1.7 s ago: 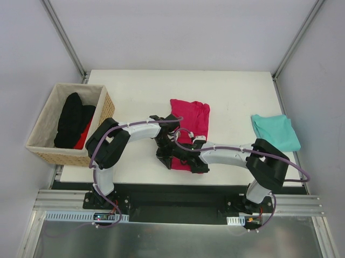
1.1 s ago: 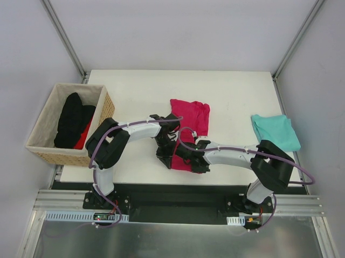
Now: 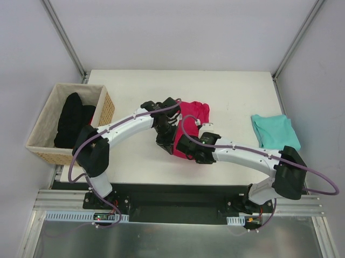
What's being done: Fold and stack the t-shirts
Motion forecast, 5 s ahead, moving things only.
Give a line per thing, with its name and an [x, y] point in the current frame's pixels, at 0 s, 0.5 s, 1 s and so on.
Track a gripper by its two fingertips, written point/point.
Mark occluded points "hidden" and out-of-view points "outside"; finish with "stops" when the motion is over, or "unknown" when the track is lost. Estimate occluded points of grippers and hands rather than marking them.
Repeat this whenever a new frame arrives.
magenta t-shirt: [190, 131] [190, 133] [189, 135] [187, 137] [187, 138] [187, 139] [188, 140] [187, 137] [188, 134] [188, 130] [188, 128]
robot's left gripper: [172, 153]/[173, 153] [170, 154]/[170, 154] [169, 156]/[169, 156] [170, 153]/[170, 153] [170, 154]/[170, 154] [172, 146]/[173, 146] [170, 139]/[171, 139] [169, 125]/[169, 125] [172, 117]/[173, 117] [170, 118]/[171, 118] [168, 121]/[169, 121]
robot's right gripper: [207, 158]/[207, 158] [208, 158]/[208, 158] [209, 156]/[209, 156] [210, 151]/[210, 151] [211, 151]/[211, 151] [212, 147]/[212, 147] [211, 139]/[211, 139] [206, 128]/[206, 128] [209, 119]/[209, 119] [203, 113]/[203, 113] [201, 109]/[208, 107]

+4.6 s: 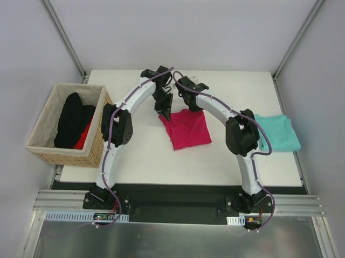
robot's left gripper: [169, 120]/[170, 120] [169, 120]/[170, 120] [168, 118]/[173, 118] [168, 117]/[174, 115] [168, 114]/[173, 112] [171, 114]/[173, 113] [172, 114]/[172, 114] [171, 113]/[171, 113] [171, 110]/[171, 110] [167, 110]/[167, 110] [162, 116]/[168, 114]
robot's right gripper: [201, 109]/[202, 109] [206, 106]/[213, 104] [210, 104]/[217, 102] [208, 106]/[215, 105] [210, 105]/[217, 104] [211, 105]/[217, 105] [210, 105]/[217, 105] [209, 108]/[215, 107] stops

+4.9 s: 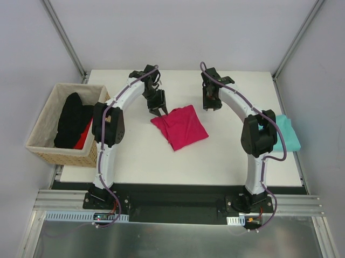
robot's left gripper: [162, 116]/[168, 114] [159, 114]/[165, 112] [153, 123]/[159, 121] [150, 129]/[154, 127] [154, 127]/[157, 126] [159, 122]/[162, 121] [165, 120]/[167, 119] [163, 124]/[166, 123] [158, 128]/[161, 127] [156, 125]/[159, 123] [159, 120]/[162, 119]
robot's right gripper: [208, 110]/[214, 110] [207, 108]/[207, 108] [205, 113]/[205, 113] [203, 113]/[203, 113] [205, 116]/[205, 116] [205, 121]/[205, 121] [197, 126]/[197, 126] [205, 125]/[205, 125] [218, 112]/[218, 112] [209, 113]/[209, 113] [202, 112]/[202, 112]

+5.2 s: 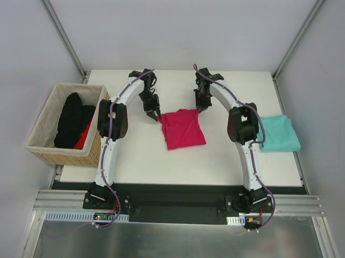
robot's left gripper: [158, 120]/[161, 119] [158, 119]/[161, 118] [158, 121]/[161, 119] [161, 115]/[161, 115] [160, 109]/[160, 108] [157, 114]/[157, 114] [155, 115]/[155, 115] [154, 117]/[154, 117] [155, 116]/[155, 116] [156, 111]/[156, 111] [156, 109]/[156, 109]
robot's right gripper: [199, 112]/[199, 112] [198, 113]/[198, 113] [207, 102]/[207, 102] [204, 117]/[204, 117] [189, 120]/[189, 120] [187, 125]/[187, 125] [186, 128]/[186, 128] [184, 124]/[185, 124] [192, 116]/[194, 116] [208, 125]/[209, 125] [210, 136]/[210, 136]

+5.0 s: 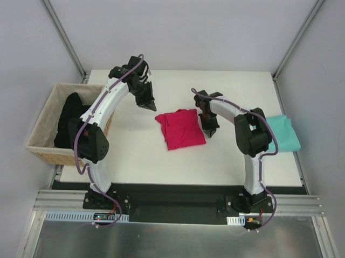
robot's right gripper: [210, 136]/[210, 136] [202, 140]/[202, 140] [199, 137]/[200, 137] [219, 128]/[227, 126] [246, 122]/[253, 123] [265, 115]/[270, 116] [282, 119]/[288, 120] [291, 120]/[296, 122] [293, 125]/[298, 128] [291, 128]/[296, 130] [288, 130]/[293, 132]

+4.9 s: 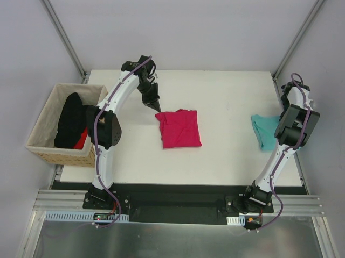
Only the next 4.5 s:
folded teal t-shirt: [275, 133] [270, 133] [265, 133] [259, 133] [253, 132] [246, 130] stops
robot's left gripper: [161, 111]/[161, 111] [159, 111]/[159, 111] [156, 117]/[156, 117] [154, 118]/[154, 118] [150, 121]/[150, 121] [145, 122]/[145, 122] stops
robot's right gripper: [288, 130]/[293, 132] [283, 131]/[288, 133] [276, 130]/[281, 132] [268, 130]/[274, 131] [262, 129]/[267, 130] [253, 124]/[258, 125] [252, 124]/[259, 126] [257, 112]/[265, 115] [269, 120]/[276, 122] [280, 126]/[287, 128]

